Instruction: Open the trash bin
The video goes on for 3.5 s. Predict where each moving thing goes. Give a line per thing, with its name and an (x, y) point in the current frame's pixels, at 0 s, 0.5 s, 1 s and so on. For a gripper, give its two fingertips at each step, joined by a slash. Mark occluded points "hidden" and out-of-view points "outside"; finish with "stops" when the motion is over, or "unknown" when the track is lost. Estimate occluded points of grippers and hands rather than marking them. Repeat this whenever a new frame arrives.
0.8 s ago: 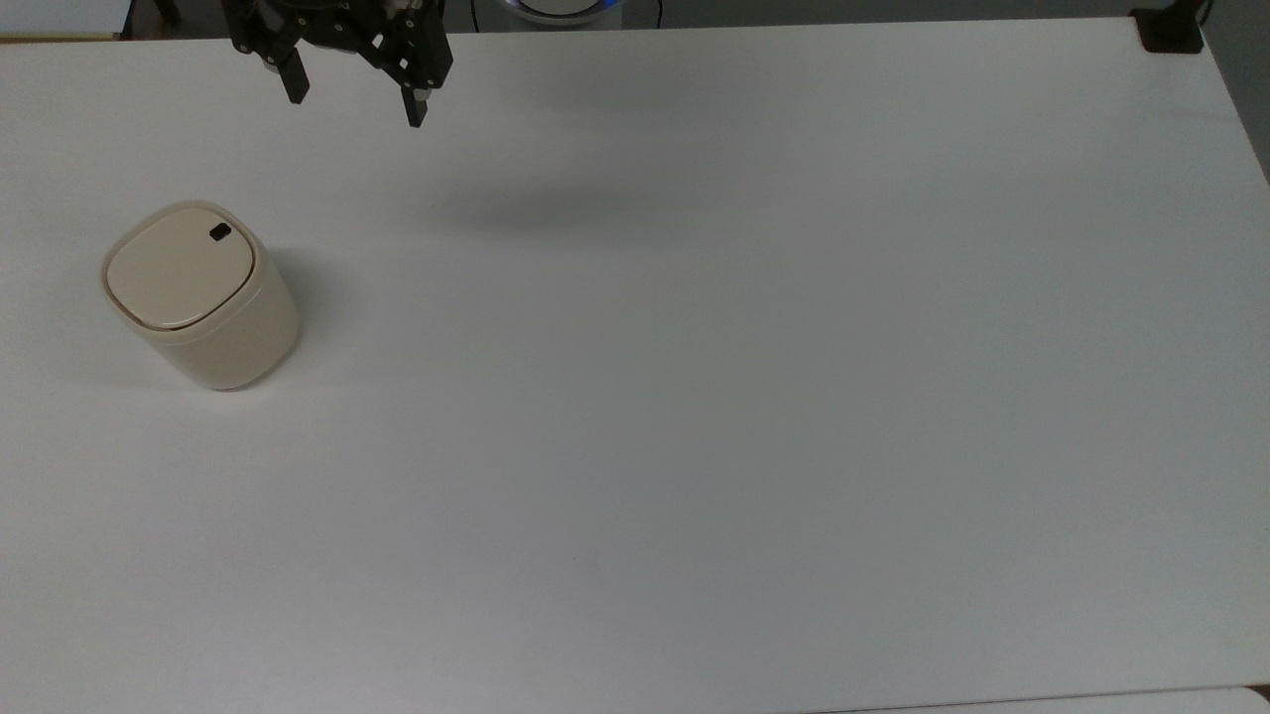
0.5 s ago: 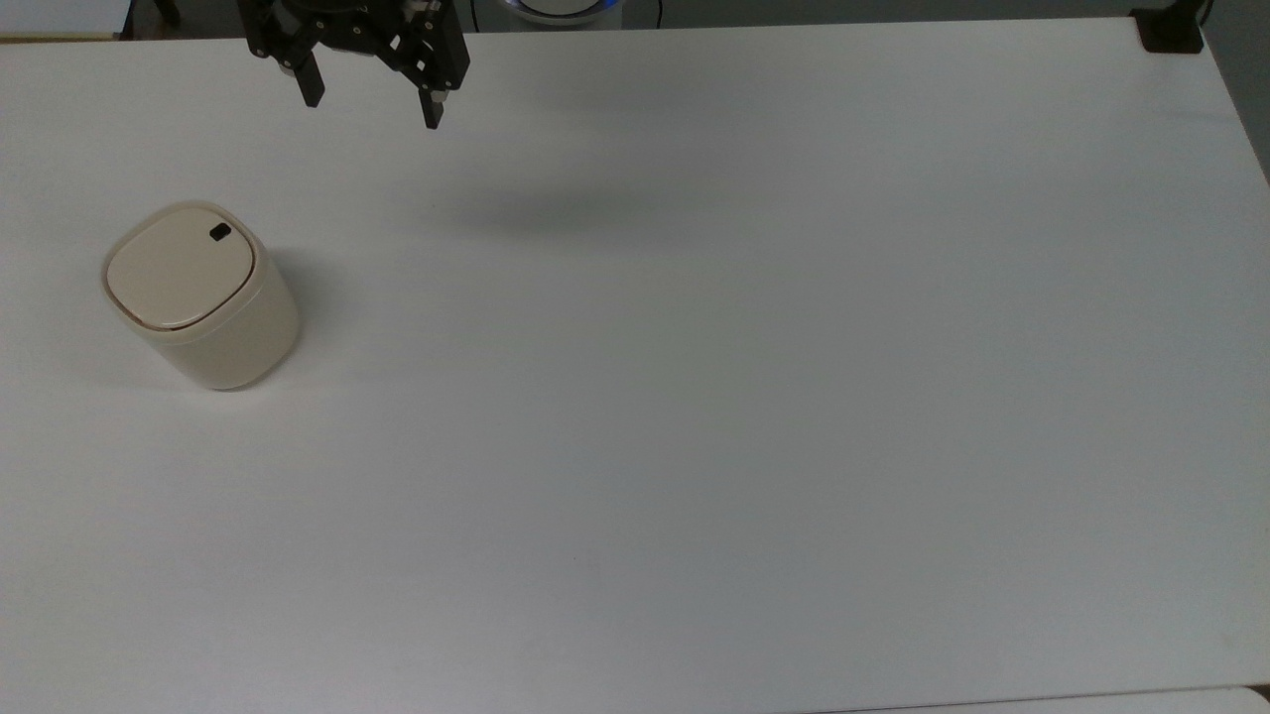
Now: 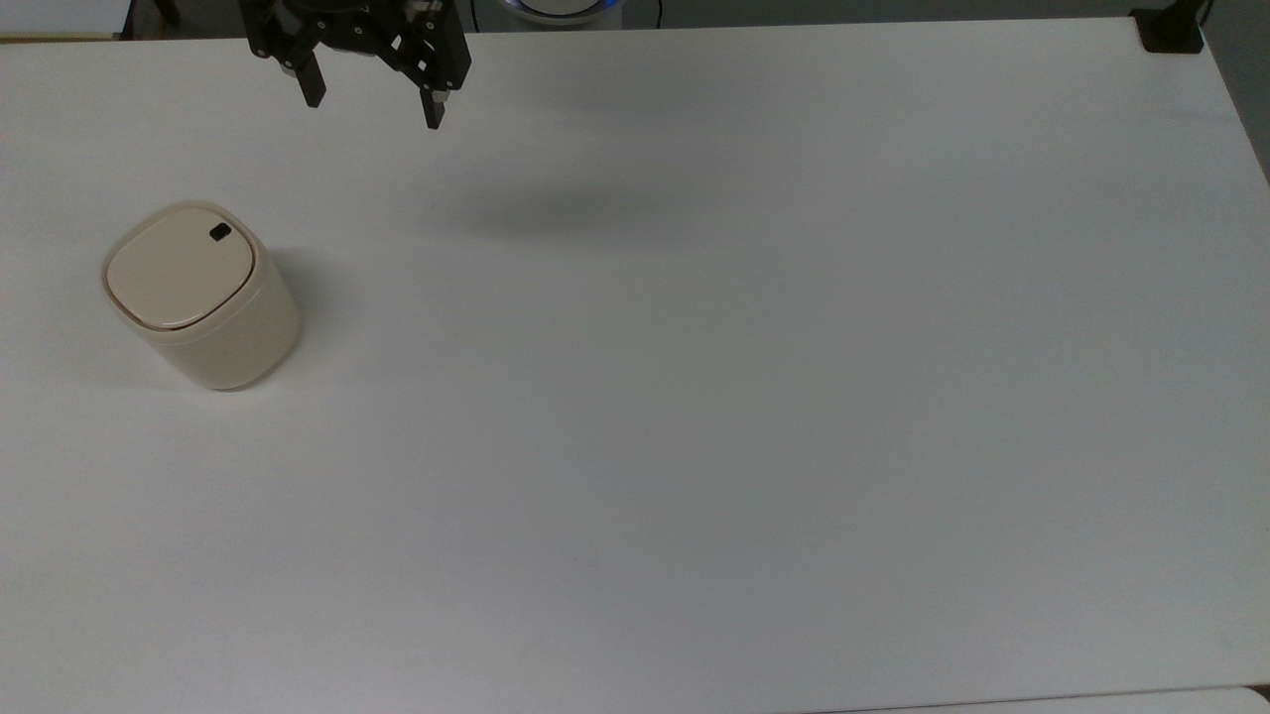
gripper: (322, 102)/(433, 122) (326, 103)/(428, 122) (381, 117)/(394, 119) (231, 124)/(235, 125) (173, 204)/(177, 206) (193, 244)/(197, 246) (198, 255)/(204, 258) (320, 145)/(353, 153)

